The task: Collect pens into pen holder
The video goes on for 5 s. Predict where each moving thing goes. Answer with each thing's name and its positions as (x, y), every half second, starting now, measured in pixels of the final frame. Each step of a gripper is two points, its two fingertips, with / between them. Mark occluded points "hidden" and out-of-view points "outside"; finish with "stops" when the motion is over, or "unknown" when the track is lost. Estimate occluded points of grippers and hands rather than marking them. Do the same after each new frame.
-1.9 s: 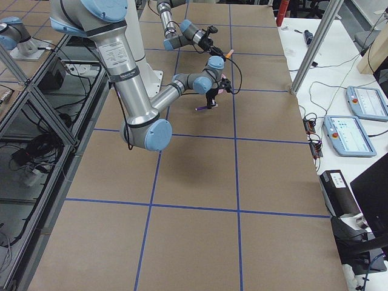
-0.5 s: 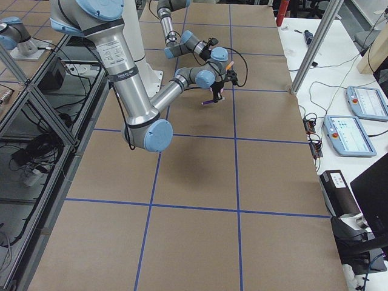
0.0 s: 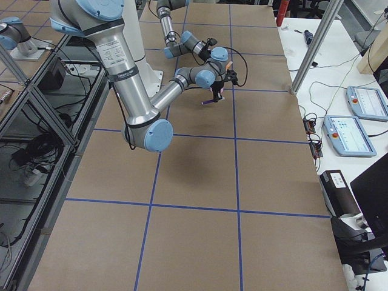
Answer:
purple pen: (213, 101) (213, 101) (214, 99) (225, 82) (235, 68) (231, 66) (226, 65) (222, 67) (221, 72) (219, 79) (219, 83)
orange pen: (226, 69) hidden hidden (219, 78) stops
robot's left gripper: (226, 71)/(226, 72) (226, 71)/(224, 72) (225, 67)/(221, 69) (231, 61)/(227, 63) (241, 43)/(240, 46) (242, 28)/(242, 31) stops
robot's right gripper: (215, 100)/(216, 102) (215, 100)/(216, 102) (217, 98)/(217, 100) (226, 81)/(227, 83) (237, 66)/(238, 69) (233, 59)/(234, 61) (225, 60)/(226, 62) (224, 65)/(226, 67) (223, 68)/(224, 70) (222, 68)/(223, 70) (218, 63)/(224, 72)

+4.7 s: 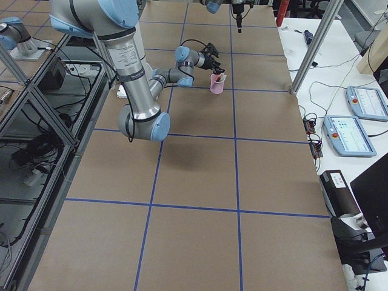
robot's left gripper: (241, 29)/(240, 33) (243, 27)/(242, 31) (246, 16)/(243, 22) (243, 8)/(240, 15) outside/(239, 5) outside outside outside stops
robot's right gripper: (221, 66)/(224, 71) (217, 62)/(223, 72) (221, 72)/(226, 81) (222, 89)/(223, 98) (225, 107)/(226, 116) (229, 135)/(234, 149) (225, 155)/(231, 173) (221, 176)/(227, 195) (218, 181)/(222, 202) (216, 181)/(218, 203) (219, 176)/(220, 197)

